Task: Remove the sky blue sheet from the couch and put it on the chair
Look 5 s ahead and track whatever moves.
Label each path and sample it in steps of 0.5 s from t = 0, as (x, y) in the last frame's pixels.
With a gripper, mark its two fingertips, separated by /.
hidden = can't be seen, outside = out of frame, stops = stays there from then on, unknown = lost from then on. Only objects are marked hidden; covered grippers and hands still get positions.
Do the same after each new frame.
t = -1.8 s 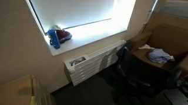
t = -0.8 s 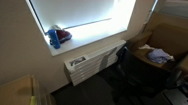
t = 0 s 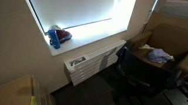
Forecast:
gripper: outside outside/(187, 35) outside/(181, 35) (187, 43)/(178, 38) (183, 44)/(175, 40) (181, 46)/(173, 41) (176, 48)/(170, 44) (173, 51)/(168, 47) (173, 53)/(168, 49) (169, 53)/(166, 49) (167, 52)/(163, 48)

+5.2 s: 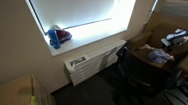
sky blue sheet: (159, 56) (159, 56) (159, 56) (159, 56) (158, 56) (158, 56) (158, 53) (159, 49) (156, 47) (151, 49) (146, 51)
gripper: (166, 53)/(162, 49) (165, 56)/(160, 53) (166, 57)/(161, 54) (165, 58)/(162, 54) (165, 58)/(163, 55) (164, 57)/(163, 56) (165, 49)/(165, 49) (167, 38)/(167, 38) (168, 29)/(168, 29) (167, 29)/(167, 29) (148, 39)/(148, 39)

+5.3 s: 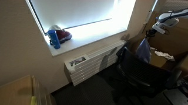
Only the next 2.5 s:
sky blue sheet: (144, 52) (136, 49) (135, 52) (134, 56) (134, 60) hidden
gripper: (145, 38)/(145, 38) (145, 34)/(145, 34) (141, 39)/(141, 39) (137, 45)/(137, 45) (140, 51)/(140, 51) (145, 59)/(145, 59)

